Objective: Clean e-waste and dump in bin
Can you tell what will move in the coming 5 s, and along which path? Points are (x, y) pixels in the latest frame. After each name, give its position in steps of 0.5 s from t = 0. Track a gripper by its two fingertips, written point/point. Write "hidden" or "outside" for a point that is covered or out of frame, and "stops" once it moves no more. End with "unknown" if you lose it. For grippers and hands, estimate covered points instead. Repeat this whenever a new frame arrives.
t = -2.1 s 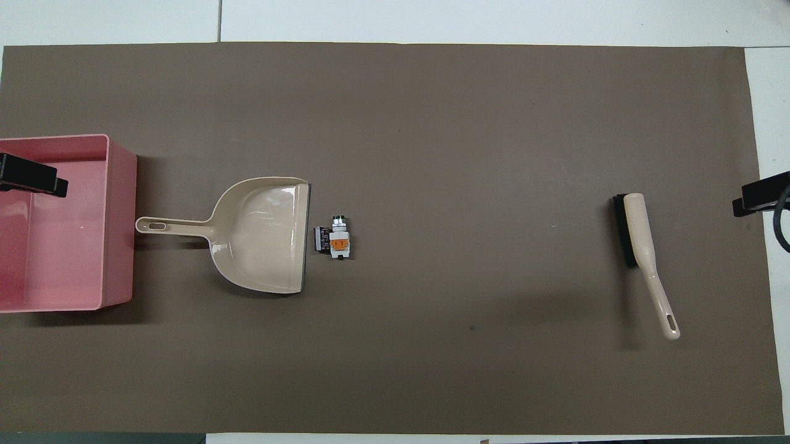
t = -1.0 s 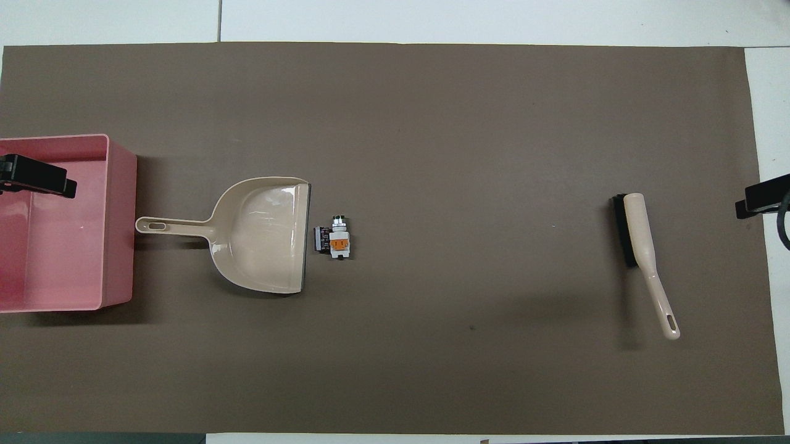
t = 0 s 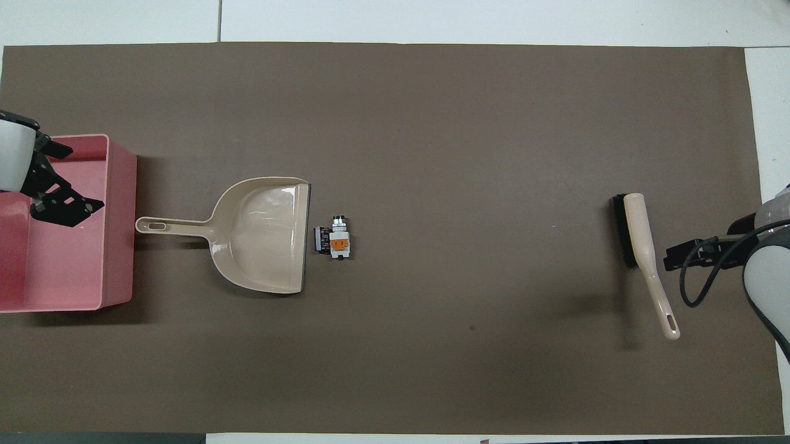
beige dustpan: (244, 233) (244, 233) (244, 233) (244, 233) (244, 233) (244, 233) (242, 230) (235, 229) (227, 237) (233, 242) (233, 247)
beige hand brush with black bristles: (644, 257) (644, 257) (644, 257) (644, 257) (644, 257) (644, 257) (640, 246) (606, 230) (519, 229) (466, 240) (430, 256)
robot's left gripper: (93, 204)/(65, 154) (135, 218)/(129, 169) (176, 234)/(174, 188) (185, 241)/(182, 196) (188, 248)/(185, 205) (190, 244)/(188, 210) (194, 237)/(194, 221) (173, 231)/(173, 215) (172, 239)/(175, 223) (179, 244)/(182, 228) (178, 247)/(181, 230)
robot's right gripper: (721, 262)/(668, 264) (693, 276)/(646, 278) (678, 286)/(634, 289) (673, 290)/(634, 294) (673, 292)/(640, 297) (666, 293)/(643, 296) (661, 295)/(650, 296) (628, 264)/(614, 267) (537, 267)/(524, 270) (478, 286)/(465, 289) (446, 301)/(433, 303)

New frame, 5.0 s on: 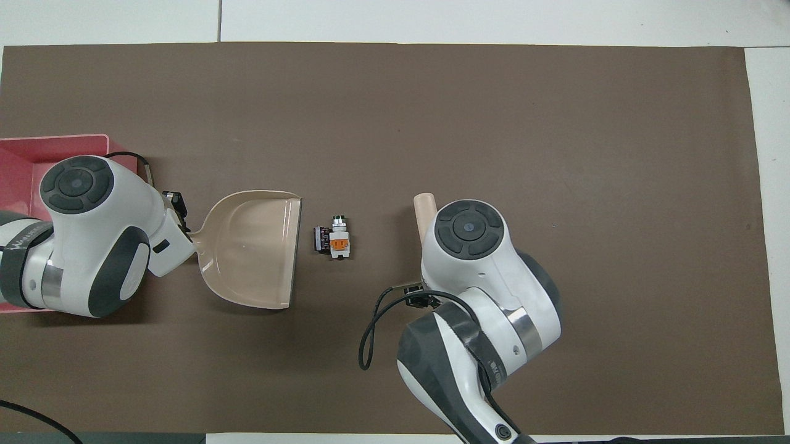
beige hand brush with black bristles: (432, 255) (397, 259) (377, 264) (364, 264) (346, 266) (322, 267) (301, 265) (287, 266) (281, 264) (319, 247) (383, 219)
grey push-button switch: (339, 238) (339, 238) (339, 238) (339, 238) (330, 239) (309, 239) (290, 235) (278, 230) (272, 231) (275, 225) (282, 215)
small black relay: (322, 239) (322, 239) (322, 239) (322, 239) (314, 240) (293, 239) (274, 237) (263, 235) (256, 237) (259, 232) (266, 222)
robot's right gripper: (449, 301)/(436, 303) (410, 303)/(397, 305) (388, 310)/(376, 310) (375, 310)/(363, 311) (355, 318)/(343, 318) (322, 318)/(310, 318) (300, 314)/(287, 313) (282, 318)/(270, 316) (275, 317)/(262, 315) (293, 308)/(279, 307) (364, 270)/(351, 271)

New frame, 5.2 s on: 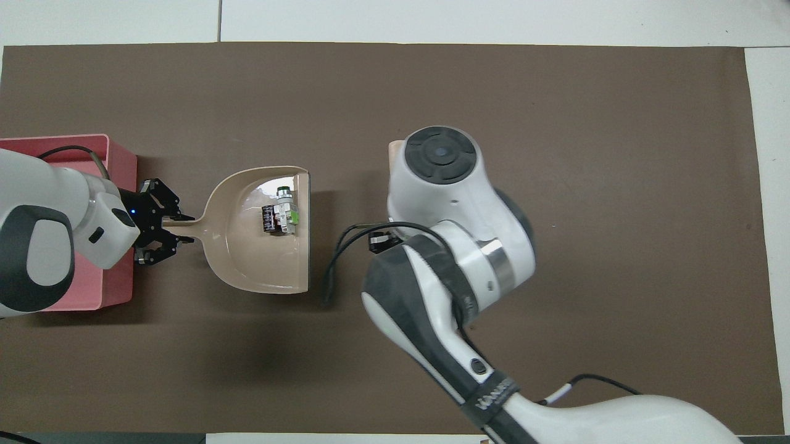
beige dustpan: (241, 229) (140, 222) (44, 225) (6, 234) (4, 242) (6, 239) (66, 230) (147, 234) (210, 245) (217, 238) (219, 236)
beige hand brush with black bristles: (405, 210) (543, 204) (632, 212) (652, 226) (641, 237) (635, 242) (633, 242) (630, 243) stops
grey push-button switch: (285, 211) (188, 200) (83, 203) (27, 215) (60, 219) (100, 214) hidden hidden hidden hidden hidden
small black relay: (269, 218) (154, 215) (78, 217) hidden (43, 250) hidden (26, 264) hidden hidden hidden hidden
robot's left gripper: (185, 237)/(186, 219) (75, 228)/(76, 208) outside outside outside outside outside (121, 231)/(125, 213) (155, 241)/(158, 225) (163, 235)/(165, 219) (164, 237)/(166, 219)
robot's right gripper: (413, 256)/(400, 257) (555, 245)/(542, 246) (668, 257)/(655, 257) (661, 269)/(648, 268) (652, 279)/(639, 278) (647, 281)/(634, 281) (647, 282)/(634, 283) (670, 259)/(633, 262) (696, 232)/(643, 239) (747, 208)/(685, 215) (778, 211)/(711, 216)

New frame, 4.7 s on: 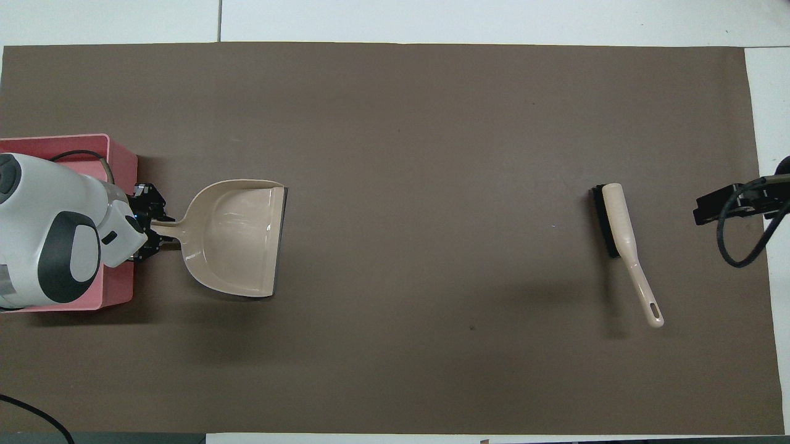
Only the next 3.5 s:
robot's left gripper: (164, 235)/(166, 219) (162, 242)/(166, 211) (146, 238)/(131, 193) (138, 232)/(95, 207) (90, 213)/(32, 200) (68, 204)/(1, 197) stops
robot's right gripper: (766, 210)/(701, 215) (767, 212)/(701, 214) (774, 201)/(706, 202) (780, 198)/(712, 198) (781, 194)/(713, 194) stops

